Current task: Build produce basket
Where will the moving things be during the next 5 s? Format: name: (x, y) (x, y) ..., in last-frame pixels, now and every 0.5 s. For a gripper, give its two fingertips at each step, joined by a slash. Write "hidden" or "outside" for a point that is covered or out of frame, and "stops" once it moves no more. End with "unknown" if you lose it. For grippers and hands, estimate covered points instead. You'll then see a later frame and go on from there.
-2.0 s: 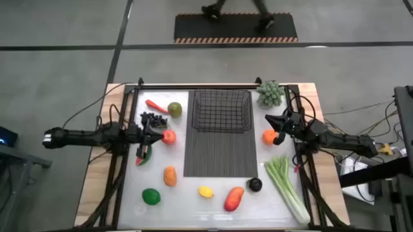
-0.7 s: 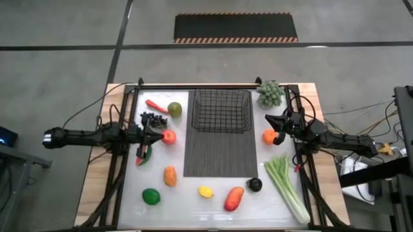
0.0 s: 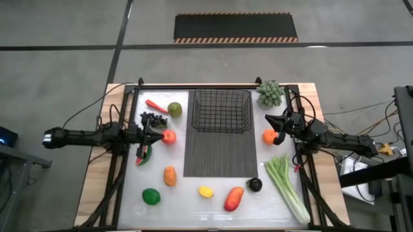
robot's left gripper: (167, 138)/(167, 138) (167, 138)/(167, 138) (158, 131)/(158, 131) (163, 119)/(163, 119) (175, 133)/(175, 133) (169, 142)/(169, 143) (168, 137)/(169, 147) (168, 130)/(170, 141) (166, 131)/(169, 144) stops
robot's right gripper: (263, 118)/(263, 118) (263, 118)/(263, 118) (264, 116)/(264, 116) (267, 111)/(267, 111) (263, 110)/(263, 110) (260, 111)/(260, 111) stops

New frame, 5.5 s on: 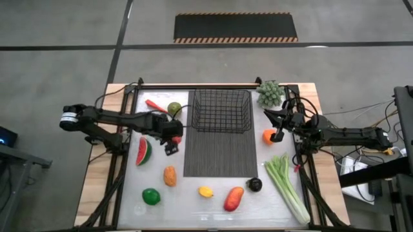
red apple: (174, 137) (205, 124) (220, 110) (215, 108) (210, 108) stops
robot's left gripper: (172, 132)/(176, 143) (202, 117)/(207, 129) (215, 105)/(221, 115) (210, 104)/(216, 112) (205, 101)/(211, 110) (205, 103)/(211, 112) (205, 102)/(212, 113) (207, 96)/(214, 108) (197, 114)/(201, 129) (157, 141)/(170, 149) (137, 149)/(151, 155)

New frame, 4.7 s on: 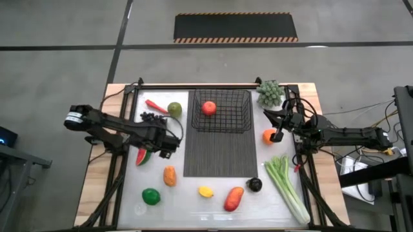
watermelon slice: (143, 151) (143, 151) (143, 152) (148, 147) (172, 129) (210, 133) (226, 140) (232, 145) (233, 144) (233, 144) (230, 140)
robot's left gripper: (144, 147)/(158, 153) (138, 150)/(152, 155) (142, 151)/(150, 154) (145, 150)/(150, 152) (173, 129)/(177, 134) (206, 137)/(206, 145) (222, 142)/(222, 149) (228, 146)/(228, 153) (229, 143)/(228, 151) (224, 136)/(224, 151) (209, 127)/(210, 142)
robot's right gripper: (258, 113)/(258, 113) (258, 113)/(258, 113) (258, 113)/(258, 113) (258, 113)/(258, 113) (257, 116)/(257, 115) (254, 130)/(253, 122) (244, 137)/(241, 124) (239, 147)/(232, 135) (233, 148)/(230, 143) (233, 148)/(230, 143) (228, 144)/(226, 139)

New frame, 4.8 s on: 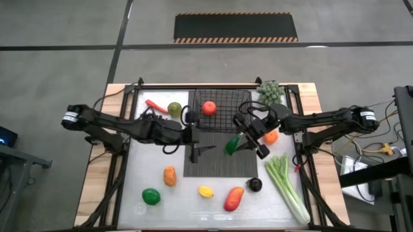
watermelon slice: (233, 144) (230, 129) (231, 114) (229, 116) (228, 119) (226, 119) (224, 120) stops
robot's left gripper: (214, 130)/(215, 145) (201, 124)/(204, 138) (194, 119)/(198, 132) (194, 118)/(198, 132) (194, 118)/(198, 132) (194, 118)/(198, 132) (192, 115)/(198, 127) (192, 113)/(199, 125) (181, 106)/(189, 115) (167, 102)/(177, 107) (169, 107)/(179, 111)
robot's right gripper: (233, 148)/(230, 143) (225, 127)/(225, 122) (221, 112)/(222, 108) (220, 116)/(221, 113) (224, 120)/(224, 115) (224, 120)/(225, 114) (225, 116)/(226, 110) (232, 124)/(232, 117) (236, 138)/(236, 130) stops

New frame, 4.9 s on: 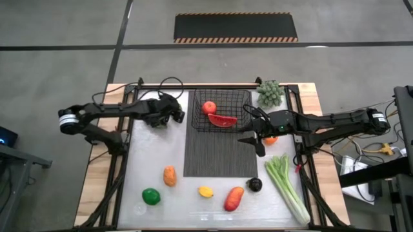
olive-green round fruit: hidden hidden hidden (193, 93) (201, 97) (214, 102) (227, 107) (226, 108) stops
robot's left gripper: (168, 106)/(178, 110) (172, 107)/(178, 110) (172, 106)/(176, 107) (179, 94)/(183, 96) (202, 96)/(205, 100) (222, 100)/(224, 104) (226, 104)/(228, 108) (219, 103)/(222, 106) (220, 104)/(222, 107) (219, 102)/(224, 107) (218, 97)/(223, 102)
robot's right gripper: (238, 139)/(237, 132) (238, 139)/(237, 132) (238, 140)/(238, 133) (245, 143)/(244, 136) (250, 145)/(249, 138) (253, 142)/(253, 139) stops

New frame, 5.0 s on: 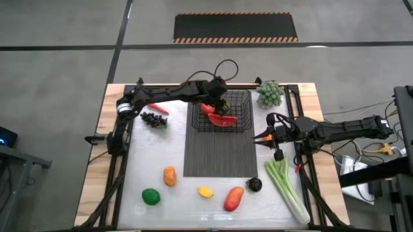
orange: (270, 137) (270, 137) (270, 137) (270, 137) (270, 137) hidden hidden hidden (268, 111) (254, 116) (240, 121)
robot's left gripper: (218, 97)/(223, 102) (222, 112)/(224, 120) (217, 125)/(218, 134) (210, 119)/(212, 128) stops
robot's right gripper: (254, 142)/(253, 139) (252, 143)/(252, 141) (253, 143)/(252, 141) (272, 136)/(273, 135) (268, 138)/(276, 134) (263, 139)/(276, 133) (263, 141)/(275, 134) (266, 141)/(275, 135) (269, 124)/(277, 117) (251, 119)/(255, 107) (237, 120)/(239, 108)

